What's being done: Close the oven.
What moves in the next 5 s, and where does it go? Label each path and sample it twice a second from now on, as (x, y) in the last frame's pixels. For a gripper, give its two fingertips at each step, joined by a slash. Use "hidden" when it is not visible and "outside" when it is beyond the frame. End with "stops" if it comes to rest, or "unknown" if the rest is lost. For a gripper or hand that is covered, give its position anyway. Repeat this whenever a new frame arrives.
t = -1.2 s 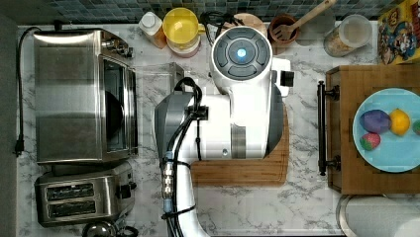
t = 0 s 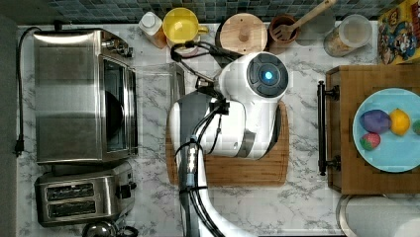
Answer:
glass oven door: (159, 109) (159, 109) (159, 109) (159, 109) (159, 109) (159, 109) (159, 109) (159, 109) (159, 109) (156, 108) (144, 107)
gripper: (219, 93)/(213, 92) (217, 103)/(211, 102) (218, 102)/(213, 102) (211, 101)/(207, 100) (199, 107)/(196, 107) (189, 113)/(185, 112) (189, 115)/(186, 115) (187, 113)/(183, 113) (187, 115)/(182, 114) (181, 114)/(176, 113) (163, 112)/(158, 112)

